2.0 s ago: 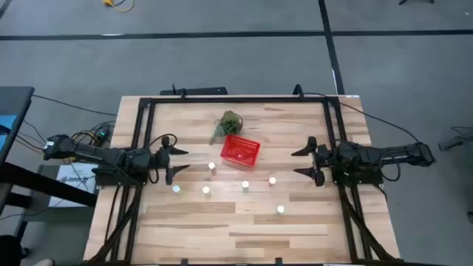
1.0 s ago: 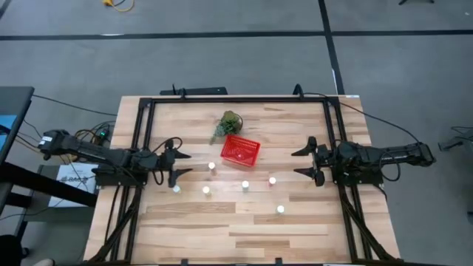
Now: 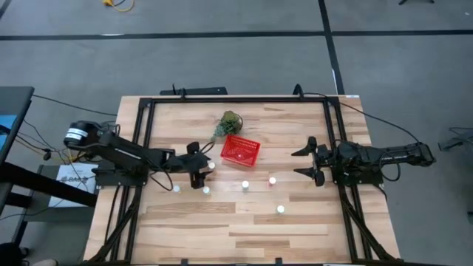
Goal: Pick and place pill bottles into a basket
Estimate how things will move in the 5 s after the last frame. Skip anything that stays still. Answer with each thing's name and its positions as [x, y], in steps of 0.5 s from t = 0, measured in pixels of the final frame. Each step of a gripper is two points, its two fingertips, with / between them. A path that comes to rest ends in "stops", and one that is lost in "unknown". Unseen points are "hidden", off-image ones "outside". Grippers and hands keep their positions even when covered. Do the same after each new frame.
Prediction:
white-capped pill bottle: [212, 168] [212, 168] [213, 165] [219, 157] [231, 149] [246, 149] [251, 151] stops
robot's left gripper: [211, 160]/[213, 171] [213, 160]/[215, 168] [214, 160]/[215, 165] [221, 152]/[222, 158] [232, 140]/[233, 146] [250, 144]/[250, 150] [252, 145]/[253, 150] [254, 147]/[253, 153] [253, 145]/[254, 151] [254, 144]/[254, 155] [247, 148]/[245, 160]

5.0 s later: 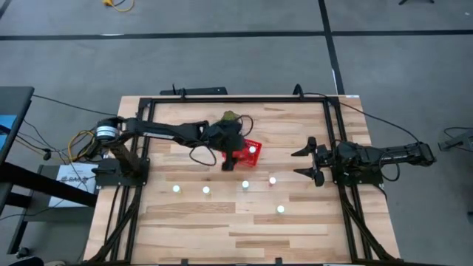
white-capped pill bottle: [245, 186] [245, 186] [245, 186] [245, 186] [245, 186] [245, 186] [247, 182] [249, 176] [249, 160] stops
robot's left gripper: [247, 148]/[245, 160] [239, 175]/[235, 188] [242, 177]/[238, 189] [246, 177]/[241, 189] [247, 178]/[242, 189] [249, 177]/[244, 188] [248, 182]/[246, 186] [251, 175]/[250, 180] [250, 154]/[249, 160] stops

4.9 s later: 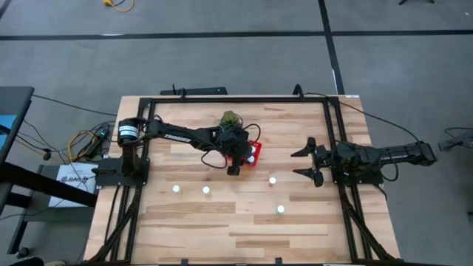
white-capped pill bottle: [252, 152] [252, 153] [253, 154] [253, 154] [252, 154] [250, 159] [246, 161] stops
red plastic basket: [242, 151] [242, 152] [242, 153] [240, 155] [240, 156] [238, 159] stops
robot's left gripper: [251, 157]/[250, 162] [251, 157]/[250, 162] [252, 157]/[251, 162] [251, 156]/[249, 164] [249, 153]/[248, 162] [238, 159]/[236, 168] [232, 156]/[230, 166] [207, 172]/[206, 182] [202, 184]/[200, 194] [204, 184]/[202, 194] [208, 186]/[206, 195]

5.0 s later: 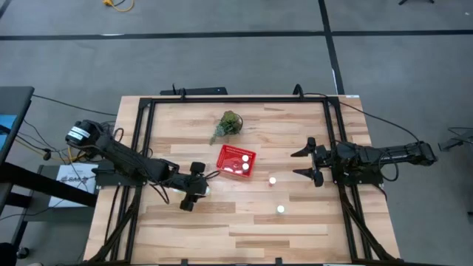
white-capped pill bottle: [207, 191] [207, 191] [211, 185] [218, 169] [225, 154] [228, 154] stops
robot's left gripper: [208, 186]/[206, 195] [211, 185]/[209, 195] [212, 186]/[211, 191] [223, 159]/[223, 165] [230, 151]/[229, 157] [231, 150]/[230, 155] [231, 152]/[231, 157] [231, 152]/[231, 157] [232, 152]/[232, 157] [233, 151]/[232, 159] [232, 147]/[230, 158]

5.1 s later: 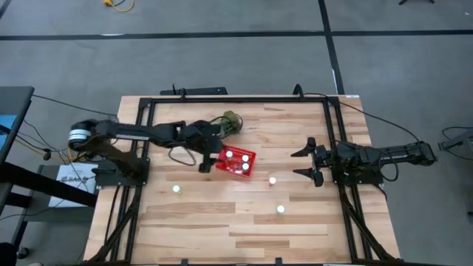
white-capped pill bottle: [177, 190] [177, 190] [177, 190] hidden hidden hidden hidden [207, 160] [219, 157] [222, 161] [222, 160]
robot's left gripper: [228, 150]/[225, 161] [196, 164]/[194, 175] [179, 177]/[179, 188] [175, 184]/[175, 195] [178, 183]/[178, 194] [178, 186]/[178, 192] [188, 178]/[187, 183] [210, 152]/[210, 158] [220, 154]/[220, 159] [223, 158]/[222, 163] [224, 156]/[223, 162]

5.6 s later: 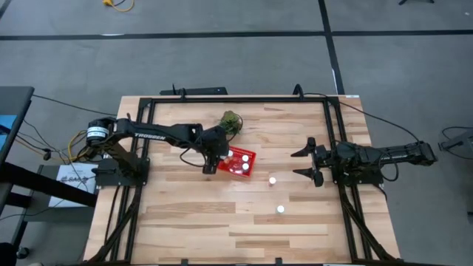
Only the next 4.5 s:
robot's left gripper: [224, 154]/[223, 160] [224, 159]/[223, 164] [224, 157]/[223, 163] [224, 155]/[222, 163] [215, 148]/[212, 160] [188, 158]/[183, 170] [165, 157]/[161, 169] [163, 157]/[159, 169] [177, 158]/[174, 169] [184, 162]/[182, 173]

